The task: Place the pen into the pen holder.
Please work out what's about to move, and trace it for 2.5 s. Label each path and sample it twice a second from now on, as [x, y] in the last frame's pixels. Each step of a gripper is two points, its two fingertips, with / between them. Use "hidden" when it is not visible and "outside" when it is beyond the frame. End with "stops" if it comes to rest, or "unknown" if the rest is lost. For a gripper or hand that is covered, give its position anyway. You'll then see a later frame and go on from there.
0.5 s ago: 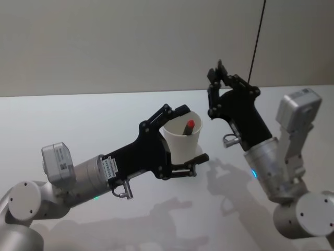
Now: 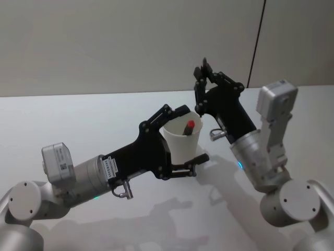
dark pen with blue end: [203, 85] [190, 165] stops
robot's right gripper: [197, 70]/[203, 68] [184, 71]/[193, 67] [170, 74]/[195, 62] [165, 76]/[200, 60] stops

